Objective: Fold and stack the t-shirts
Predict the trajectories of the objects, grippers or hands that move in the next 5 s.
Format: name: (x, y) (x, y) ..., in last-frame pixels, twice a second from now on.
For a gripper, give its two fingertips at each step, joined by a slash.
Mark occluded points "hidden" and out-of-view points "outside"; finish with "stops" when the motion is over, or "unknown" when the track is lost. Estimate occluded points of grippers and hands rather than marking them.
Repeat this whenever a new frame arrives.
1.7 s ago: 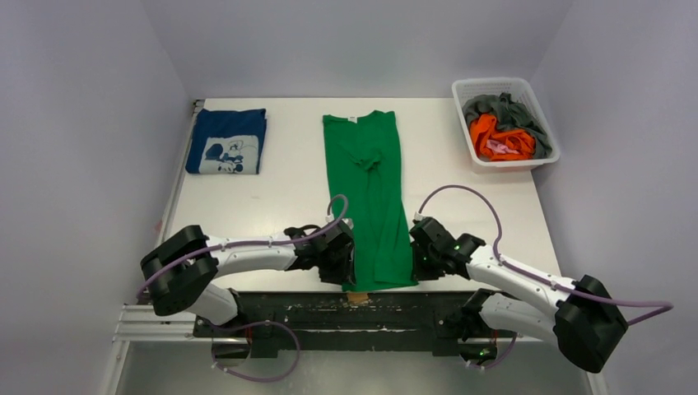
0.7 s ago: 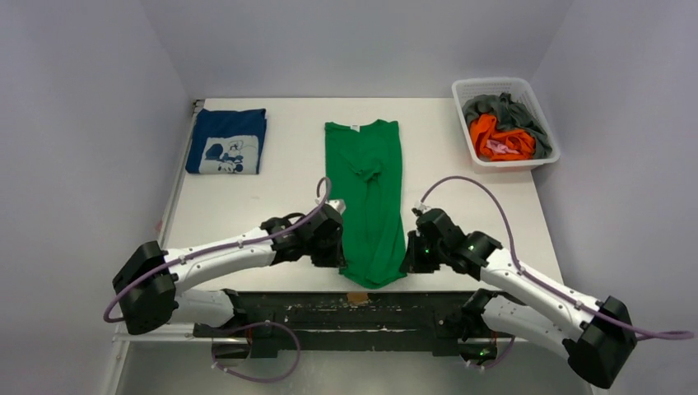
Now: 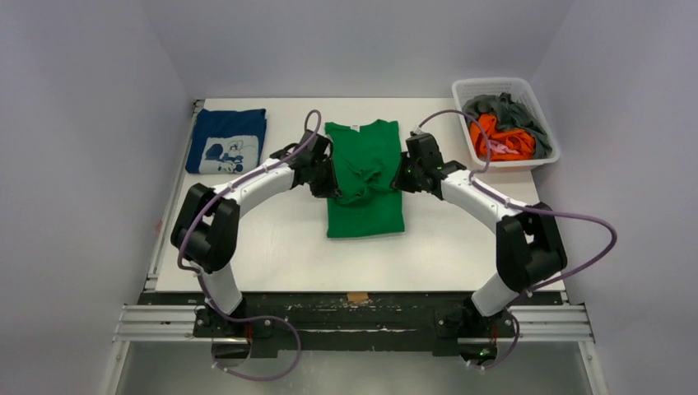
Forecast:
green t-shirt: (364, 179) (364, 178) (364, 178) (364, 178) (364, 179) (356, 198) (345, 224) (343, 228) (342, 222) (340, 199) (342, 195)
robot's left gripper: (340, 195)/(340, 195) (321, 181)/(346, 173) (317, 228)/(339, 221) (336, 230)/(338, 230) (337, 231)/(337, 231) (332, 250)/(332, 250) (319, 277)/(319, 277) (313, 286)/(313, 286) (311, 280)/(311, 280) (307, 214)/(307, 214) (311, 172)/(311, 172)
robot's right gripper: (392, 184)/(392, 184) (386, 165)/(400, 170) (399, 217)/(411, 222) (393, 226)/(401, 229) (393, 233)/(400, 235) (396, 250)/(396, 250) (397, 277)/(400, 277) (378, 296)/(386, 295) (376, 286)/(376, 286) (370, 218)/(370, 218) (374, 172)/(374, 172)

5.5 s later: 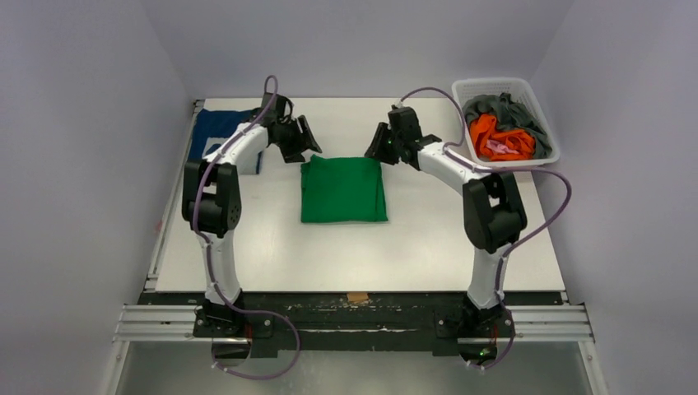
green t-shirt: (344, 190) (344, 199) (345, 209) (346, 217) (348, 223) (354, 222) (331, 198) (283, 173) (251, 153) (241, 137) (233, 138)
robot's left gripper: (306, 159)/(320, 152) (313, 158)/(336, 147) (323, 177)/(344, 165) (318, 208)/(341, 198) (291, 214)/(318, 203) (312, 216)/(327, 211) (314, 189)/(315, 189) (263, 146)/(264, 146) (230, 121)/(230, 121) (224, 106)/(224, 106) (192, 117)/(204, 118)
robot's right gripper: (367, 154)/(373, 156) (362, 151)/(372, 154) (357, 169)/(366, 171) (360, 194)/(371, 196) (388, 182)/(402, 185) (394, 184)/(408, 187) (401, 184)/(416, 187) (407, 182)/(423, 185) (406, 187)/(421, 190) stops

